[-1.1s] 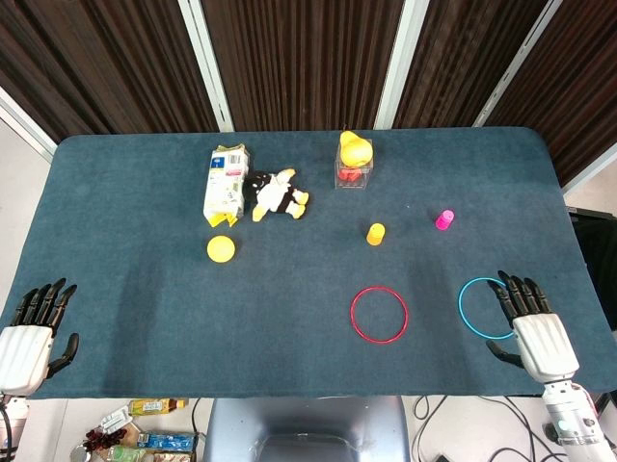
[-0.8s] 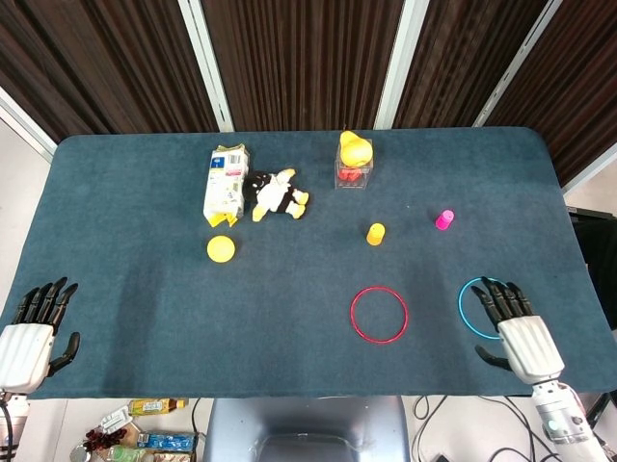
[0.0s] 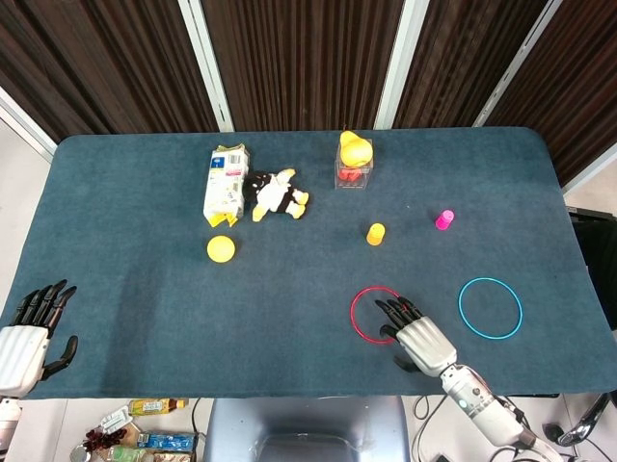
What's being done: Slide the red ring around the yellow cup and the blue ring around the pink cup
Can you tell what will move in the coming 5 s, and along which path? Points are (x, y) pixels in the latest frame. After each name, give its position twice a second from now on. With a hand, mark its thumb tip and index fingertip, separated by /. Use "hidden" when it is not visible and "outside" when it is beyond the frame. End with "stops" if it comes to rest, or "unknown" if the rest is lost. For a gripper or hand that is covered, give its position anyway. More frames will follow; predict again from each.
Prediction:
red ring: (379, 315) (379, 315) (379, 315) (379, 318) (383, 310) (390, 262) (386, 231) stops
left robot hand: (74, 337)/(76, 287) (74, 337)/(77, 287) (74, 337)/(77, 287) (73, 337)/(76, 287) (72, 338)/(75, 288) (73, 337)/(75, 287) (73, 336)/(75, 286) (73, 336)/(75, 287) (77, 339)/(79, 289) (82, 340)/(86, 291) (84, 340)/(89, 291)
right robot hand: (394, 358)/(380, 332) (391, 345)/(383, 325) (389, 341)/(384, 325) (389, 341)/(384, 326) (392, 332)/(387, 317) (398, 288)/(393, 272) (394, 259)/(391, 240) (405, 276)/(398, 252) (446, 315)/(434, 288) (499, 346)/(490, 324) (515, 345)/(511, 329)

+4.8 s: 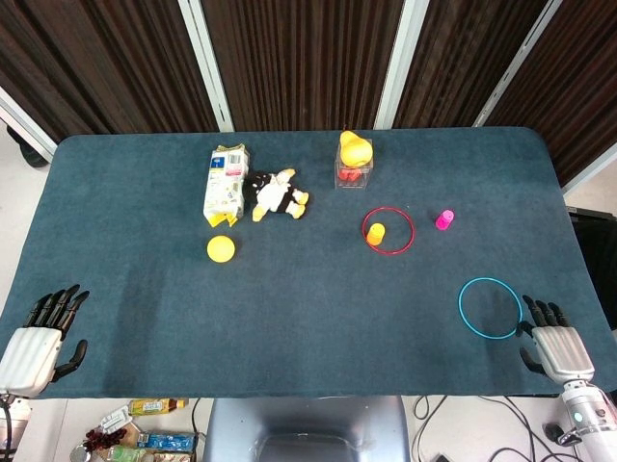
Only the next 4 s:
blue ring: (490, 308) (490, 308) (490, 308) (490, 310) (495, 308) (492, 294) (470, 235) (449, 221) (442, 227)
right robot hand: (522, 348)/(517, 332) (508, 341)/(505, 327) (501, 343)/(496, 329) (499, 342)/(496, 330) (498, 342)/(495, 330) (495, 326)/(492, 316) (471, 267)/(470, 258) (456, 253)/(454, 239) (462, 263)/(455, 235)

